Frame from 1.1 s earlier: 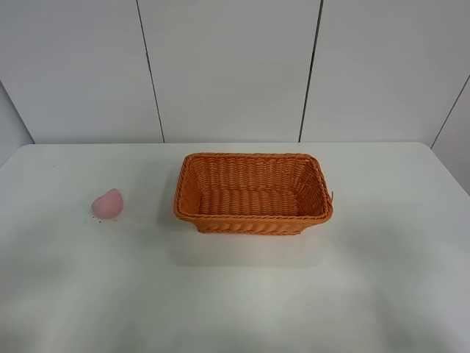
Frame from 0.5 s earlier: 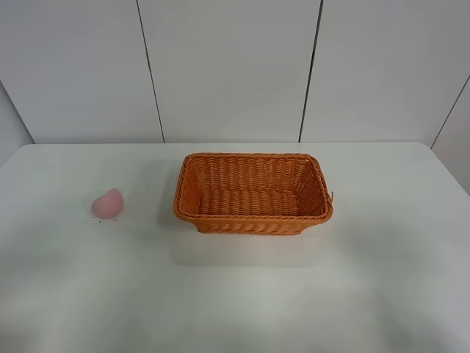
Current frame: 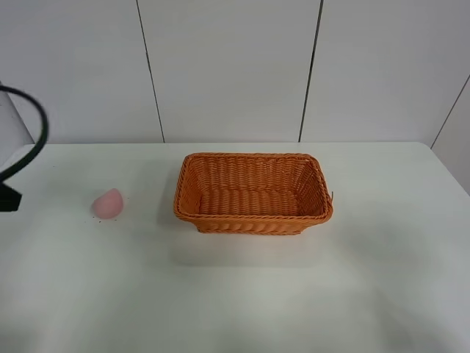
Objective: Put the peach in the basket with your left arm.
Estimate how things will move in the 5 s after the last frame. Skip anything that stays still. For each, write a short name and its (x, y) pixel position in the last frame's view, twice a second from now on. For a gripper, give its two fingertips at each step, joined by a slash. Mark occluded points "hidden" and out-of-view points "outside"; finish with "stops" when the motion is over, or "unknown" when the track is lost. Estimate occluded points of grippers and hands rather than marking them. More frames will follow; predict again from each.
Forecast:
pink peach: (108, 204) (108, 204) (108, 204) (107, 204) (95, 174) (111, 137) (171, 149) (227, 186) (245, 201) (248, 207) (248, 207)
black robot gripper: outside (48, 174)/(91, 175) (87, 192)/(121, 193) (94, 208)/(120, 211) (86, 173)/(100, 181) (102, 135)/(118, 146) (162, 146)/(180, 159) (218, 182)/(242, 197) (211, 169)/(241, 182) (172, 140)/(208, 148) (104, 140)/(140, 142)

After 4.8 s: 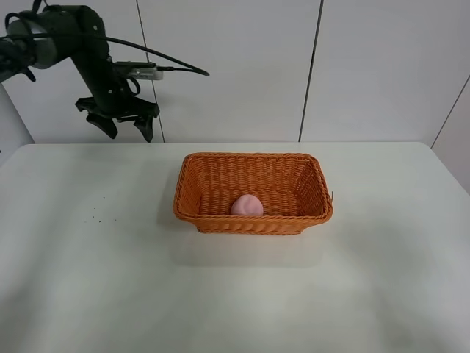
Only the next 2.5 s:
black robot gripper: (113, 139)/(149, 142) (83, 143)/(122, 143) (4, 177)/(57, 177) outside outside outside

